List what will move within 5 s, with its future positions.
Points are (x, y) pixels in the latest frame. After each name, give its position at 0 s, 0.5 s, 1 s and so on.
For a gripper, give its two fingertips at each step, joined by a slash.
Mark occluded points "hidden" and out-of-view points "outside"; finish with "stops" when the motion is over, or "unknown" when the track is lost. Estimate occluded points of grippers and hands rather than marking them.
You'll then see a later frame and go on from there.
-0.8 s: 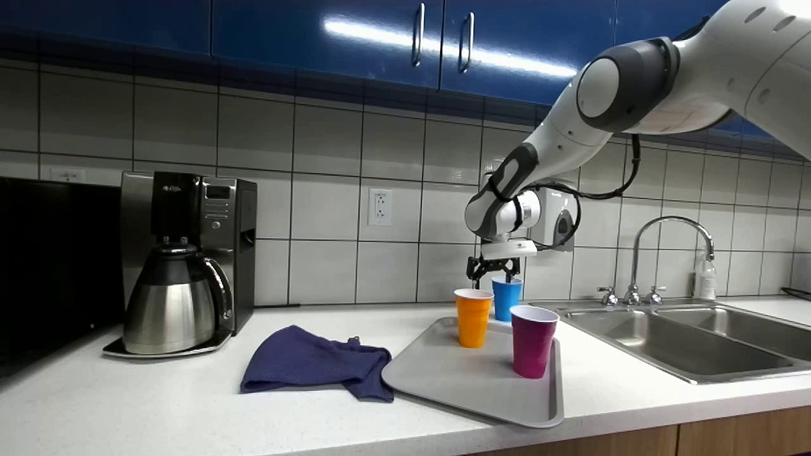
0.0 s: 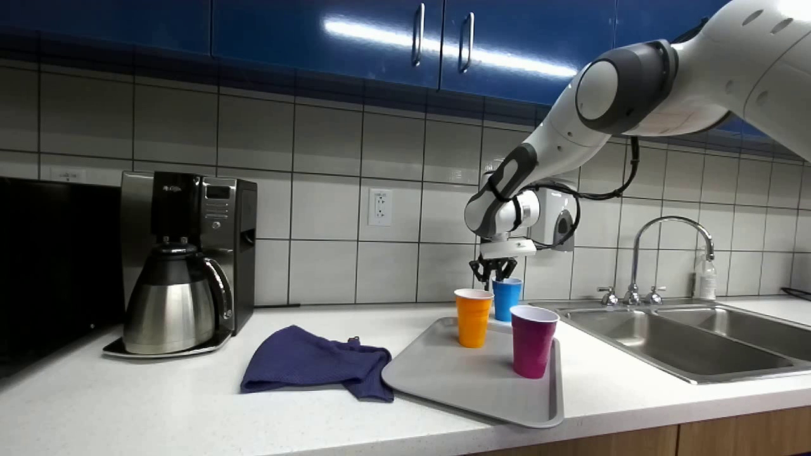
blue plastic cup: (507, 300) (508, 298) (509, 296) (512, 291) (516, 285) (519, 283) (522, 293) (525, 302) (525, 309) stops
gripper: (497, 290)/(487, 291) (495, 289)/(494, 289) (496, 283)/(495, 283) (495, 273)/(493, 273) (497, 268)/(496, 268) (507, 272)/(505, 272) (513, 284)/(511, 284) (512, 290)/(510, 290) (509, 297)/(508, 297) stops

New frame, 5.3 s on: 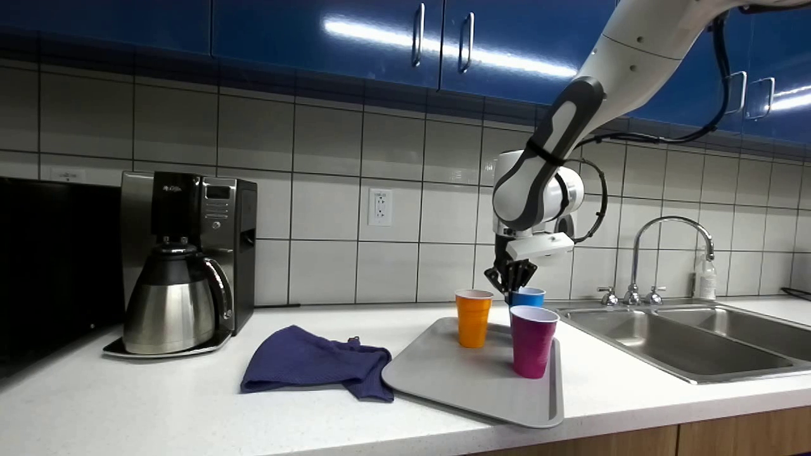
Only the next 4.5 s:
gripper: (510, 303)/(509, 303) (513, 303)/(506, 305) (521, 298)/(497, 305) (522, 293)/(493, 302) (520, 286)/(491, 294) (521, 278)/(492, 285) (523, 266)/(494, 273) (523, 247)/(493, 254) stops

